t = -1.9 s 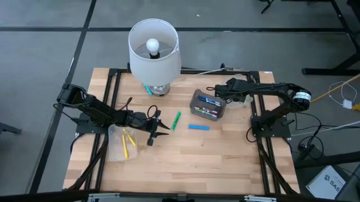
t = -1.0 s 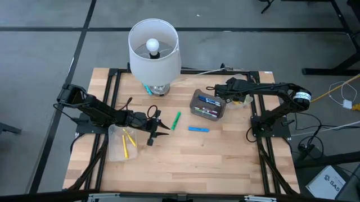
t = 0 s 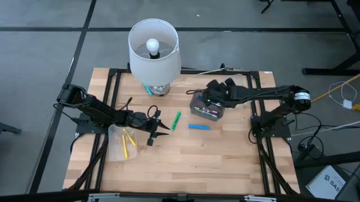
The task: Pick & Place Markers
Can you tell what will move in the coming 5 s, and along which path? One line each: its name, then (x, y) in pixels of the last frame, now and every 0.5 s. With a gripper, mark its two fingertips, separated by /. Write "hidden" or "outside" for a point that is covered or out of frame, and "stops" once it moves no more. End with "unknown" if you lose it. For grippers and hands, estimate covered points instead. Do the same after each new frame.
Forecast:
blue marker: (199, 127) (199, 128) (199, 129) hidden hidden hidden hidden hidden hidden (202, 120) (196, 123)
robot's right gripper: (211, 89)/(216, 85) (196, 96)/(201, 91) (189, 107)/(192, 101) (188, 119)/(189, 113) (187, 128)/(188, 122) (191, 134)/(192, 129) (191, 131)/(192, 126) (200, 123)/(202, 118) (204, 124)/(205, 119) (204, 125)/(204, 123) (197, 127)/(198, 125)

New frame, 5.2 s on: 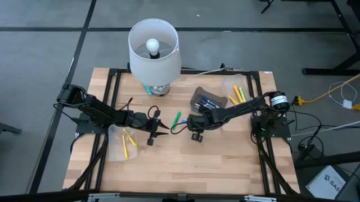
blue marker: (192, 122) (190, 119) (189, 117) (189, 116) (189, 115) (189, 113) (188, 112) hidden hidden hidden hidden
robot's right gripper: (193, 126)/(194, 124) (190, 124)/(191, 122) (190, 120)/(190, 118) (191, 118)/(192, 115) (194, 119)/(194, 117) (196, 119)/(197, 116) (201, 110)/(202, 108) (212, 100)/(213, 98) (222, 90)/(223, 88) (230, 80)/(232, 78) (237, 83)/(239, 81)

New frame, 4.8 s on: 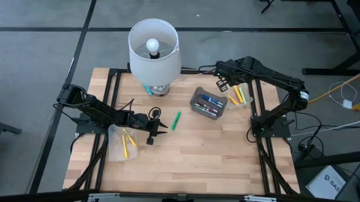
robot's left gripper: (168, 128)/(168, 132) (168, 128)/(168, 132) (168, 127)/(168, 132) (168, 127)/(168, 132) (168, 127)/(168, 132) (168, 127)/(168, 132) (168, 127)/(168, 132) (168, 130)/(168, 134) (170, 120)/(172, 124) (173, 119)/(176, 124) (174, 120)/(178, 126)
robot's right gripper: (232, 78)/(234, 77) (240, 89)/(242, 88) (237, 93)/(240, 92) (236, 92)/(239, 91) (235, 92)/(238, 92) (233, 94)/(238, 92) (230, 93)/(237, 91) (214, 92)/(220, 89) (205, 108)/(209, 103) (205, 114)/(209, 107) (205, 114)/(209, 108)

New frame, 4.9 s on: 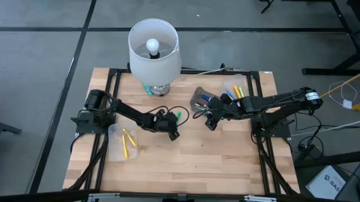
green marker: (176, 121) (176, 121) (175, 121) (171, 116) (171, 119) (170, 126) (170, 127) hidden hidden hidden hidden
robot's left gripper: (174, 120)/(178, 126) (174, 122)/(176, 125) (171, 121)/(172, 123) (167, 115)/(168, 117) (171, 119)/(171, 122) (171, 126)/(170, 128) (171, 126)/(170, 129) (171, 125)/(170, 130) (171, 125)/(170, 133) stops
robot's right gripper: (205, 114)/(209, 107) (202, 117)/(206, 110) (198, 121)/(202, 115) (190, 119)/(194, 112) (175, 126)/(177, 118) (171, 129)/(172, 121) (171, 127)/(171, 124) (172, 127)/(172, 124) (181, 129)/(181, 126) (193, 115)/(194, 113) (191, 108)/(193, 106)

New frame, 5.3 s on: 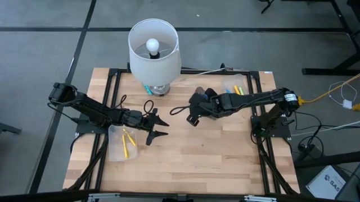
robot's left gripper: (170, 126)/(169, 134) (170, 126)/(169, 134) (170, 126)/(169, 134) (169, 126)/(168, 134) (169, 126)/(168, 134) (169, 126)/(168, 134) (169, 125)/(168, 133) (169, 123)/(169, 131) (169, 123)/(169, 131) (170, 121)/(170, 128) (171, 120)/(171, 127)
robot's right gripper: (192, 105)/(194, 103) (207, 98)/(209, 96) (220, 91)/(222, 89) (231, 85)/(233, 83) (234, 90)/(237, 88) (233, 90)/(236, 87) (230, 95)/(235, 92) (224, 89)/(229, 86) (217, 112)/(215, 106) (224, 116)/(222, 111) (224, 116)/(223, 110)

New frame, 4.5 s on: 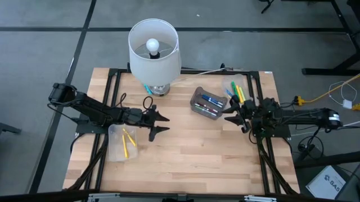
robot's left gripper: (170, 121)/(170, 128) (171, 120)/(171, 127) (170, 114)/(172, 120) (167, 105)/(171, 111) (159, 102)/(164, 108) (149, 103)/(152, 110) (144, 101)/(148, 107) (132, 91)/(138, 94) (131, 88)/(136, 88) (136, 88)/(139, 87) (139, 87)/(142, 85)

